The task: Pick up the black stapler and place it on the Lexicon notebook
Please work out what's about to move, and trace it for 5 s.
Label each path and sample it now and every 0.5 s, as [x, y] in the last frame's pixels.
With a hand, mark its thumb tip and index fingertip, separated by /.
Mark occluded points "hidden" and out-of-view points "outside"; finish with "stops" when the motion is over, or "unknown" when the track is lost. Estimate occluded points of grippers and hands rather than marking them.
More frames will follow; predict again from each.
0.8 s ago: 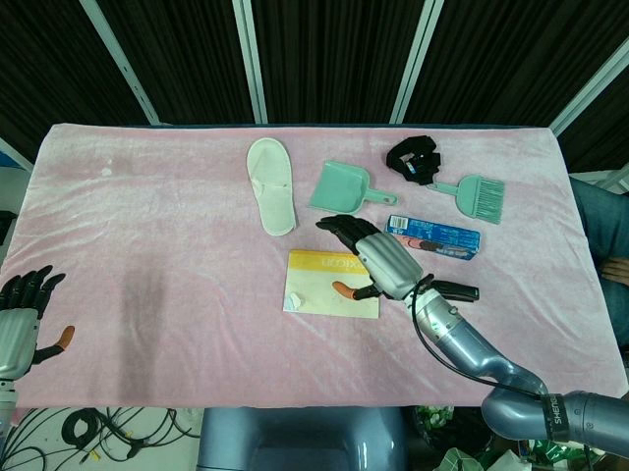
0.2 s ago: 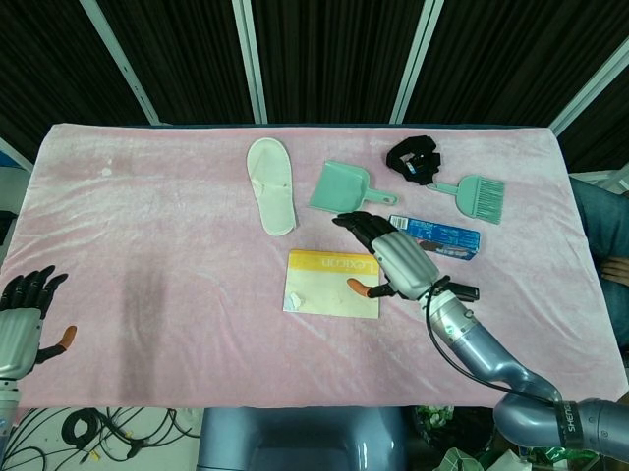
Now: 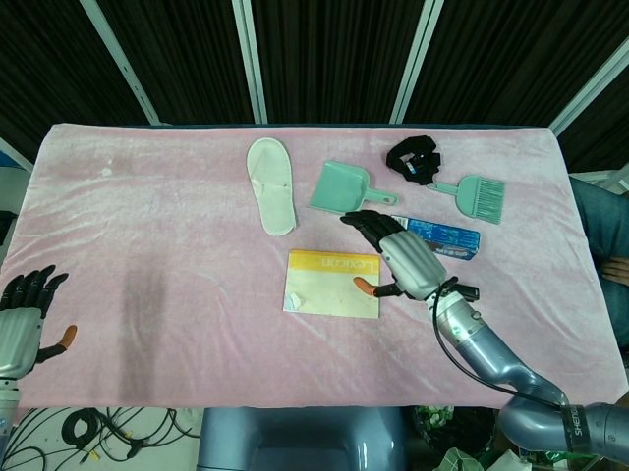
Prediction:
black stapler: [449, 290] hidden [449, 290] [449, 290] [449, 290] [449, 290] [438, 287] [418, 283] [364, 280] [339, 281] [336, 281]
right robot hand: [354, 279]/[340, 218] [385, 279]/[375, 221] [431, 293]/[426, 244] [452, 300]/[448, 263] [446, 298]/[444, 270] [441, 297]/[439, 279] [431, 292]/[428, 275] [411, 288]/[408, 271] [355, 284]/[352, 268] [328, 285]/[325, 269] [325, 285]/[322, 268]
human hand on the left: outside [588, 228]/[583, 233] [588, 233]/[584, 238] [591, 244]/[587, 250] [594, 252]/[589, 258] [594, 251]/[589, 257] [593, 250]/[589, 256] [593, 250]/[589, 256] [594, 251]/[589, 257] [593, 249]/[589, 255] [595, 244]/[589, 251]
human hand on the right: [611, 257]/[602, 263] [611, 259]/[602, 265] [607, 262]/[599, 268] [607, 272]/[600, 278] [614, 279]/[606, 286] [613, 278]/[605, 285] [611, 277]/[603, 284] [610, 277]/[602, 284] [613, 277]/[605, 285] [608, 275]/[602, 284] [613, 275]/[606, 284]

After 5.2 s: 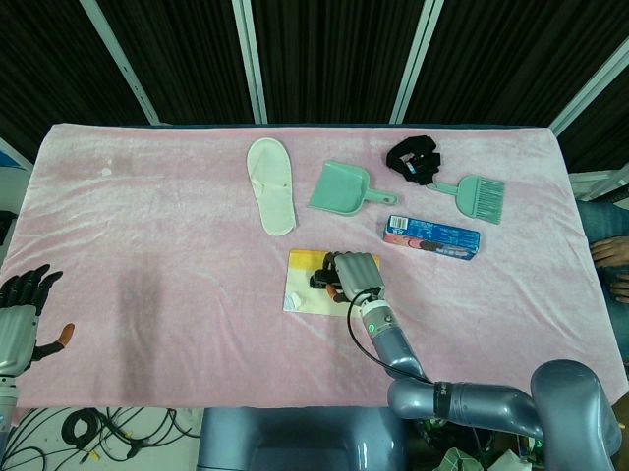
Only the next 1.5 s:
right robot hand: [327, 285]/[324, 268] [330, 288]/[322, 250] [365, 287]/[357, 232] [462, 310]/[465, 252]

